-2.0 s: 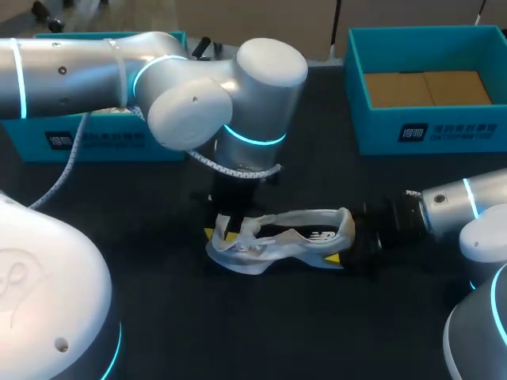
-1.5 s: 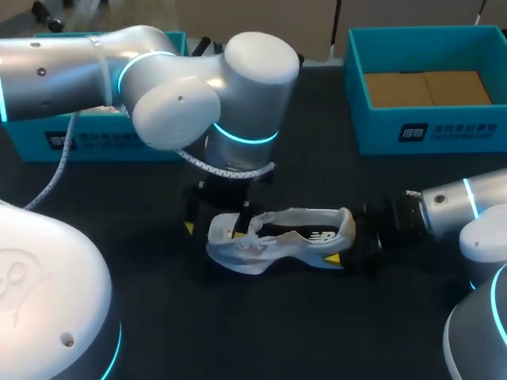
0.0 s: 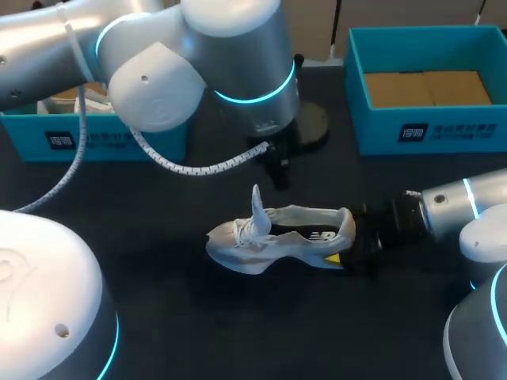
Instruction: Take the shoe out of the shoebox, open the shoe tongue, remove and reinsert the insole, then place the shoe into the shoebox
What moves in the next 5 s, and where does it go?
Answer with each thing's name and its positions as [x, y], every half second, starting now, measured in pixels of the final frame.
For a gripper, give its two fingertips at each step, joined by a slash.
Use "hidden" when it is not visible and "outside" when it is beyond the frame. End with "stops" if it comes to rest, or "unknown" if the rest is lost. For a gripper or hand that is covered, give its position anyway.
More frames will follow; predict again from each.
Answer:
robot's left gripper: [281, 173]/[284, 186] [297, 194]/[297, 194] [298, 214]/[298, 215] [301, 217]/[301, 217] [308, 216]/[308, 217] [311, 228]/[311, 229] [308, 246]/[308, 247] [308, 240]/[308, 240] [307, 246]/[307, 249] [307, 233]/[304, 254] [305, 236]/[302, 252]

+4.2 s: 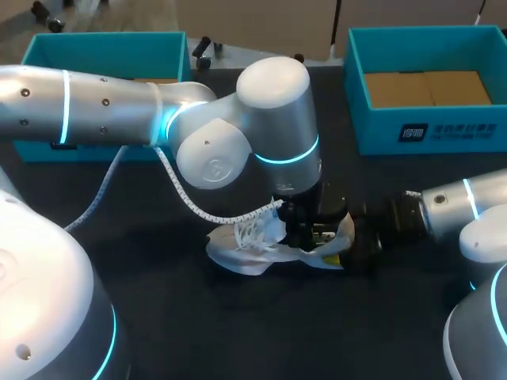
blue and black insole: [284, 239] [284, 239] [284, 239] [284, 239] [284, 236] [284, 233] [289, 229] [298, 225] [303, 225] stops
robot's left gripper: [307, 241]/[306, 253] [307, 229]/[303, 254] [303, 239]/[302, 243] [301, 241]/[301, 242] [294, 233]/[294, 234] [288, 230]/[288, 231] [298, 222]/[298, 223] [312, 216]/[311, 217] [323, 221]/[323, 225] [326, 212]/[326, 230] [326, 211]/[327, 232]

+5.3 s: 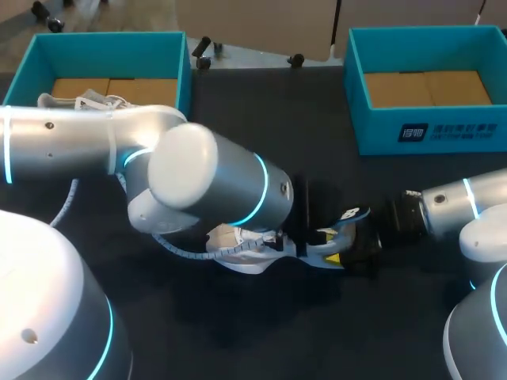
blue and black insole: [304, 226] [304, 226] [304, 225] [307, 222] [316, 213] [328, 197] [343, 174] [353, 154] [364, 135] [357, 134] [357, 135]
robot's left gripper: [326, 215]/[328, 235] [323, 213]/[326, 233] [321, 214]/[324, 232] [327, 221]/[328, 225] [331, 214]/[332, 216] [346, 182]/[346, 184] [364, 160]/[364, 162] [373, 142]/[373, 145] [379, 121]/[379, 124] [370, 122]/[371, 125] [371, 127]/[372, 129]

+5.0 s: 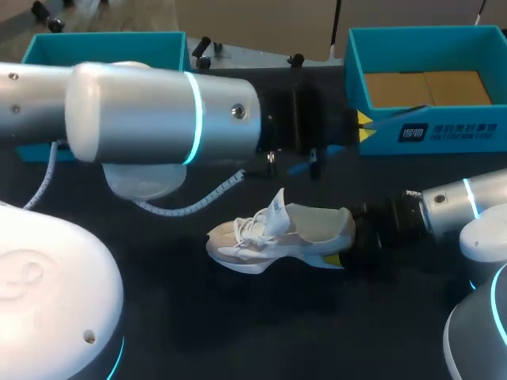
blue and black insole: [357, 135] [358, 128] [347, 111] [336, 94] [325, 78] [324, 81] [325, 84] [323, 86] [323, 87] [316, 93] [314, 106]
robot's left gripper: [371, 127]/[372, 129] [377, 113]/[377, 116] [363, 105]/[363, 107] [349, 69]/[348, 71] [333, 56]/[331, 57] [327, 58]/[326, 60] [328, 62]/[327, 64] [327, 63]/[326, 65] [329, 39]/[329, 39] [322, 42]/[321, 42] [318, 60]/[317, 59]

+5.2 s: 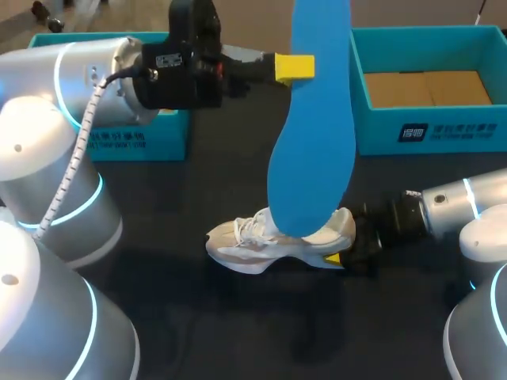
robot's right gripper: [324, 259]/[321, 228] [324, 259]/[321, 228] [324, 259]/[321, 228] [324, 262]/[321, 227] [327, 256]/[326, 223] [328, 249]/[332, 214] [328, 241]/[336, 207] [326, 232]/[336, 198] [326, 233]/[334, 198] [327, 234]/[334, 198] [322, 231]/[329, 195]

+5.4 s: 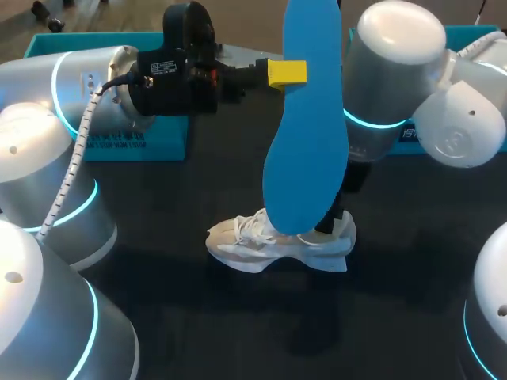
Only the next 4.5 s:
white and beige sneaker: [280, 241] [280, 241] [280, 241] [280, 241] [280, 241] [277, 229] [274, 217] [271, 206] [281, 204] [286, 214]
robot's right gripper: [321, 232]/[328, 196] [322, 233]/[329, 196] [308, 224]/[314, 190] [301, 233]/[305, 203] [304, 229]/[305, 223] [305, 215]/[305, 214] [302, 210]/[303, 209] [293, 215]/[294, 215] [297, 217]/[298, 217] [306, 229]/[308, 229]

